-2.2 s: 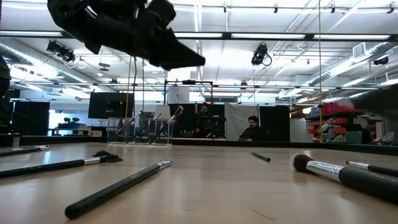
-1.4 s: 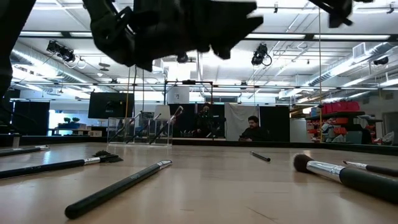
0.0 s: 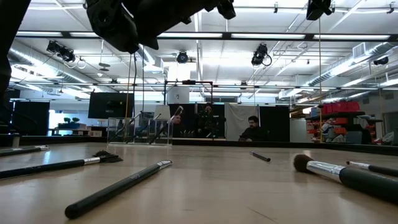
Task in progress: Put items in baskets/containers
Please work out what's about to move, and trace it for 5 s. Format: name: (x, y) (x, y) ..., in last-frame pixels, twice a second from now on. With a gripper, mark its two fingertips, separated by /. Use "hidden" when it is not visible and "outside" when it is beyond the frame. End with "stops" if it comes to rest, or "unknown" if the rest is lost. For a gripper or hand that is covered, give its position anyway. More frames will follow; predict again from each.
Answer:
slim black makeup brush: hidden (237, 26) (147, 81) (138, 94) (129, 115) (125, 127) stops
robot's left gripper: outside (237, 14)/(237, 13) (155, 69)/(156, 69) (144, 83)/(145, 83) (135, 105)/(136, 105) (131, 109)/(135, 109) (136, 80)/(141, 79) (140, 47)/(141, 43) (47, 85)/(47, 85) (17, 109)/(33, 112) (27, 143)/(41, 144)
robot's right gripper: outside outside outside/(275, 8) outside/(273, 8) outside/(272, 8) (268, 3)/(269, 12) (268, 10)/(269, 17) (256, 39)/(259, 42) (237, 48)/(237, 50) (233, 49)/(233, 51) (233, 48)/(233, 52)

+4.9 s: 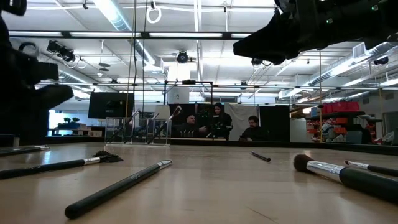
black brush with silver ferrule: (20, 149) (20, 149) (17, 148) (17, 148) (18, 148) (20, 147) (21, 147) (21, 147) (23, 147) (40, 147) (64, 147)
robot's left gripper: (27, 137)/(40, 138) (29, 149)/(39, 150) (29, 151)/(34, 151) (32, 150)/(33, 150) (53, 133)/(53, 133) (47, 131)/(52, 131) (29, 137)/(42, 139) (19, 145)/(27, 146) (33, 148)/(38, 149) (63, 148)/(64, 148) (95, 147)/(96, 147)

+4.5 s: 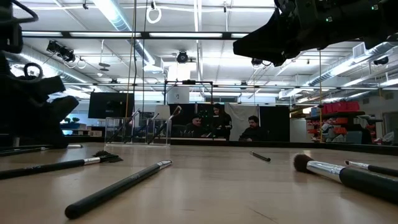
black brush with silver ferrule: (40, 147) (64, 147) (80, 147) (84, 147) (98, 136) (128, 108) (158, 80) (162, 63) (166, 50) (171, 70) (178, 83)
black brush with silver ferrule: (22, 151) (28, 151) (30, 151) stops
robot's left gripper: (63, 148)/(64, 148) (95, 147)/(96, 147) (100, 148)/(104, 149) (102, 151)/(102, 152) (109, 149)/(109, 150) (128, 131)/(128, 131) (170, 75)/(170, 75) (188, 41)/(188, 40) (188, 40)/(188, 39) (187, 54)/(187, 48) (189, 75)/(192, 73)
robot's right gripper: (233, 47)/(233, 51) (233, 47)/(233, 51) (233, 47)/(233, 51) (233, 47)/(233, 51) (233, 48)/(233, 52) (233, 49)/(233, 53) (217, 75)/(216, 82) (205, 36)/(204, 44) (195, 28)/(194, 33) (197, 50)/(197, 50) (195, 56)/(195, 56)

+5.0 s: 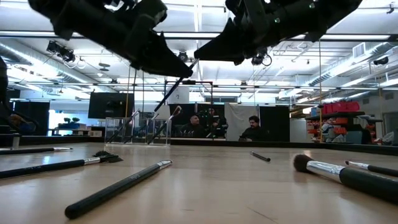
black brush with silver ferrule: (178, 83) (179, 85) (180, 86) (170, 82) (159, 80) (163, 97) (162, 112) (163, 122) stops
robot's left gripper: (189, 75)/(192, 73) (195, 71)/(195, 70) (195, 70)/(195, 70) (184, 82)/(184, 82) (159, 58)/(159, 58) (168, 88)/(168, 87) (167, 105)/(168, 105) (164, 109)/(168, 109) (170, 81)/(174, 79) (178, 61)/(179, 61) (176, 60)/(177, 59)
robot's right gripper: (195, 56)/(195, 56) (196, 57)/(196, 57) (195, 55)/(195, 56) (223, 28)/(222, 35) (250, 71)/(249, 78) (248, 52)/(246, 59) (248, 52)/(247, 59) (248, 52)/(246, 59) (249, 62)/(248, 69) (271, 57)/(267, 70) (252, 122)/(264, 123)

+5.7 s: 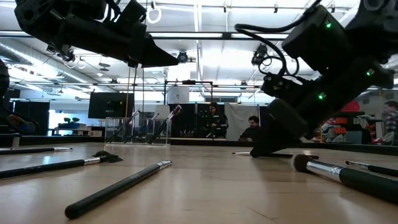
thin fine-tipped black brush: (275, 155) (274, 155) (274, 155) (257, 124) (239, 52) (215, 6) (215, 6) (206, 21) (184, 60) (161, 98) (146, 122)
robot's left gripper: (177, 63)/(178, 62) (177, 63)/(178, 62) (177, 62)/(178, 62) (179, 60)/(180, 59) (184, 39)/(177, 32) outside outside outside (167, 62)/(167, 62) (160, 92)/(161, 92) (155, 115)/(156, 115)
robot's right gripper: (260, 170)/(264, 167) (262, 172)/(263, 170) (261, 169)/(262, 169) (235, 120)/(236, 120) (219, 36)/(218, 37) outside outside (218, 13)/(215, 21) (233, 38)/(231, 48) stops

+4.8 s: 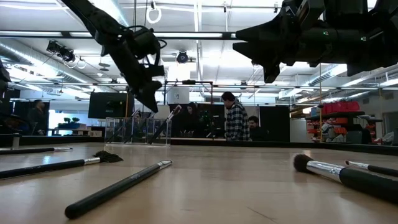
thin fine-tipped black brush: (148, 121) (143, 124) (138, 127) stops
small brown-bristled makeup brush: (377, 169) (377, 169) (377, 169) (377, 169) (378, 169) (380, 168) (376, 167) (362, 164) (309, 159) (283, 106) (265, 41)
robot's left gripper: (156, 110)/(157, 111) (154, 113)/(156, 114) (163, 88)/(166, 91) (188, 86)/(190, 87) (192, 79)/(194, 79) (191, 80)/(193, 80) (191, 80)/(193, 80) (192, 80)/(193, 80) (192, 80)/(193, 80) (196, 77)/(196, 77) (221, 37)/(220, 33)
robot's right gripper: (235, 36)/(232, 47) (235, 38)/(232, 48) (235, 42)/(232, 53) (289, 97)/(282, 104) (365, 132)/(356, 133) (371, 181)/(365, 173) (364, 183)/(361, 179) (341, 174)/(341, 174) (269, 164)/(269, 163) (236, 129)/(236, 129) outside

